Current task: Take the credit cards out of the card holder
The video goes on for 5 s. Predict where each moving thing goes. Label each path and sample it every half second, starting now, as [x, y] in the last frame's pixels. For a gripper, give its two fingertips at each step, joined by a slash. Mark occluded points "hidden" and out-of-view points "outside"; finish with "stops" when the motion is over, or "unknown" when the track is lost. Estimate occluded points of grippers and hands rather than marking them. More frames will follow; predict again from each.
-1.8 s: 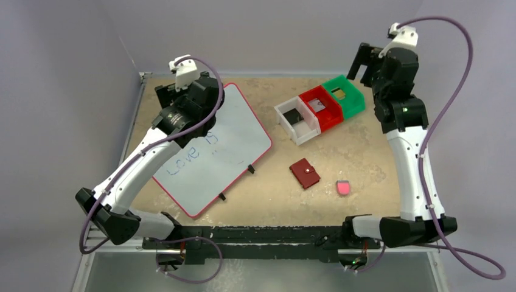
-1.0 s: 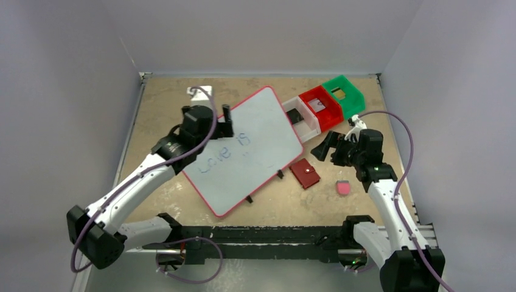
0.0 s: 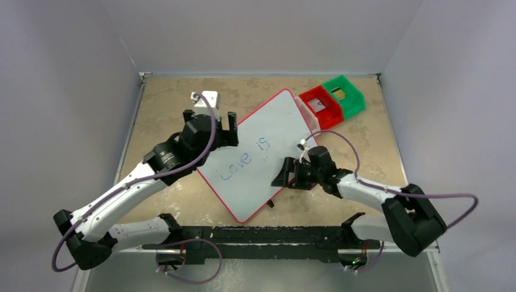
pink-framed whiteboard: [260, 155] [215, 135] [203, 129] [202, 129] [198, 126] [176, 109] [169, 102] stops
white, red and green three-bin tray: [320, 109] [311, 104] [310, 102] [310, 102] [310, 102] [310, 102] [310, 102] [310, 102] [310, 102] [307, 107] [286, 123]
robot's left gripper: [208, 126]/[235, 127] [172, 121]/[201, 115] [200, 126]/[228, 126] [244, 151]/[266, 155] [233, 160]/[254, 161] [207, 144]/[227, 138] [201, 134]/[220, 128] [207, 137]/[227, 130] [194, 130]/[215, 122] [184, 135]/[207, 127] [183, 139]/[206, 131]
robot's right gripper: [272, 183]/[287, 185] [230, 162]/[245, 163] [239, 146]/[258, 145] [312, 143]/[332, 155] [318, 150]/[338, 162] [308, 153]/[329, 162] [307, 128]/[328, 135] [292, 103]/[313, 103] [288, 112]/[306, 111] [280, 117]/[298, 116] [254, 131]/[273, 131]

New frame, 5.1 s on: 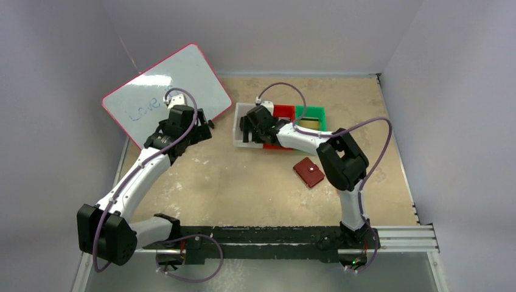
white, red and green three-bin tray: [280, 127] [265, 135] stops
robot's left gripper: [183, 139]/[205, 131] [179, 139]/[202, 130] [189, 139]/[211, 131] [199, 141]/[219, 136] [198, 141]/[218, 137] [196, 143]/[217, 138] [194, 143]/[215, 139] [186, 146]/[209, 141] [177, 147]/[201, 140] [173, 145]/[196, 138] [171, 145]/[195, 137]
robot's right gripper: [245, 136]/[264, 137] [232, 142]/[253, 141] [249, 124]/[266, 124] [255, 139]/[264, 139] [255, 139]/[264, 140] [258, 133]/[267, 134] [256, 122]/[271, 123] [291, 157]/[313, 164] [301, 162]/[319, 169] [294, 179]/[303, 181] [294, 174]/[309, 179]

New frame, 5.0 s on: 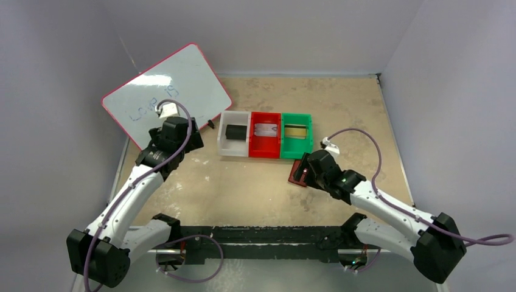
dark red card holder: [302, 172] [302, 172] [288, 179] [273, 198] stops
robot's left gripper: [171, 145]/[195, 137] [174, 145]/[197, 138] [176, 146]/[199, 139] [218, 163]/[237, 161] [223, 177]/[242, 173] [231, 181]/[246, 179] [240, 182]/[254, 181] [255, 189]/[269, 191] [257, 191]/[266, 193] stops
robot's right gripper: [293, 174]/[309, 179] [298, 165]/[317, 172] [287, 171]/[296, 173] [270, 182]/[291, 185] [276, 192]/[290, 195] [271, 195]/[282, 198] [275, 196]/[279, 197] [275, 190]/[283, 193] [275, 191]/[287, 194] [270, 193]/[281, 195] [277, 195]/[284, 196]

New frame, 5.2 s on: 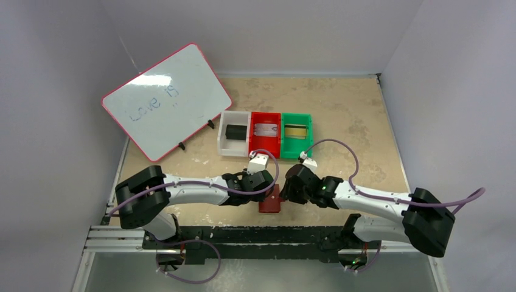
dark red card holder: [270, 198] [270, 198] [267, 195] [259, 191] [257, 188] [263, 187] [269, 189] stops
robot's left gripper: [255, 190]/[263, 192] [255, 190]/[263, 191] [247, 180]/[261, 181] [219, 168]/[237, 164] [207, 168]/[225, 162] [236, 169]/[253, 167] [257, 181]/[273, 182] [279, 191]/[288, 193] [280, 193]/[284, 194] [277, 194]/[279, 194] [261, 179]/[271, 180]
robot's right gripper: [279, 195]/[286, 197] [285, 198]/[288, 199] [279, 188]/[279, 188] [258, 177]/[258, 177] [263, 173]/[263, 173] [289, 192]/[289, 192] [291, 197]/[291, 197] [288, 186]/[299, 194] [294, 178]/[295, 179] [280, 182]/[280, 182] [280, 187]/[280, 187]

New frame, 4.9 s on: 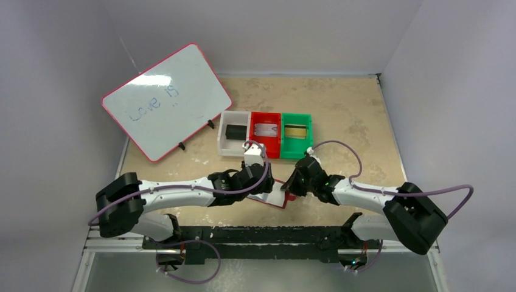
robot's left gripper: [263, 179]/[273, 180] [257, 184]/[268, 184] [252, 184]/[265, 184] [257, 186]/[270, 187] [247, 186]/[262, 187] [252, 187]/[266, 187] [260, 187]/[271, 187] [274, 193]/[282, 194] [280, 195]/[286, 196] [270, 192]/[276, 193] [249, 179]/[259, 179]
robot's right gripper: [280, 187]/[280, 187] [279, 187]/[279, 187] [278, 187]/[278, 187] [278, 186]/[278, 186] [278, 186]/[278, 186] [278, 186]/[278, 186] [278, 186]/[278, 186] [286, 184]/[286, 184] [289, 176]/[289, 176] [279, 187]/[279, 187] [274, 187]/[274, 187]

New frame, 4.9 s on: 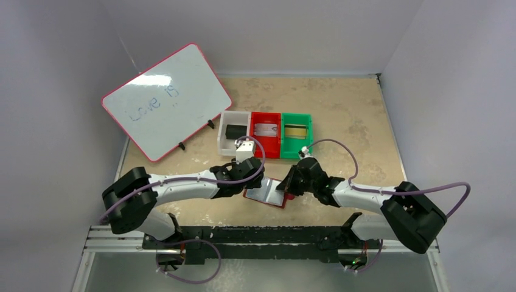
robot's left gripper: [249, 178]/[259, 178] [250, 184]/[257, 185] [252, 185]/[256, 185] [252, 185]/[253, 185] [250, 187]/[250, 187] [250, 187]/[250, 187] [250, 188]/[250, 188] [246, 188]/[251, 188] [248, 183]/[255, 182] [251, 188]/[253, 188] [252, 187]/[252, 187]
robot's right gripper: [275, 187]/[275, 187] [267, 189]/[268, 189] [265, 192]/[266, 192] [263, 192]/[263, 192] [262, 190]/[263, 190] [261, 185]/[263, 186] [262, 183]/[263, 183] [262, 184]/[263, 184] stops

